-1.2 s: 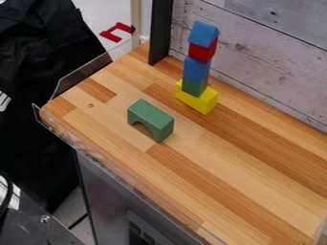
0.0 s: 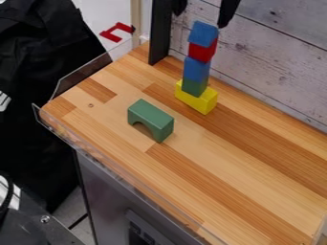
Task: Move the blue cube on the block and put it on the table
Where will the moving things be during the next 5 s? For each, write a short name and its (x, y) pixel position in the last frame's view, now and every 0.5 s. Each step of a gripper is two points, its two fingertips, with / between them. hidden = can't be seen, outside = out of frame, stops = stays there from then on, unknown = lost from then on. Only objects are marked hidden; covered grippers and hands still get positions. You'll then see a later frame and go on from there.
blue triangular block: (203, 34) (203, 34) (203, 34) (203, 34) (200, 24) (222, 25) (260, 86) (277, 109) (264, 117) (251, 127) (244, 135)
black robot gripper: (177, 15)/(221, 27) (178, 24)/(221, 37) (180, 34)/(222, 46) (184, 41)/(215, 50) (182, 32)/(211, 39) (203, 32)/(233, 41) (240, 93)/(269, 106) (256, 113)/(283, 129) (246, 121)/(271, 136) (233, 132)/(257, 145) (228, 140)/(251, 153)

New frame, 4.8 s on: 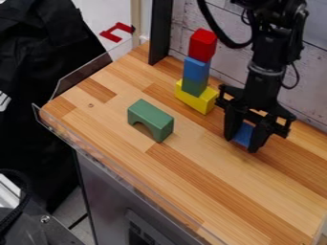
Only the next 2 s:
blue triangular block: (245, 135) (245, 137) (247, 144) stops
black robot gripper: (228, 140)/(251, 152) (227, 141)/(252, 154) (227, 143)/(256, 158) (225, 112)/(264, 131) (227, 52)/(270, 68)

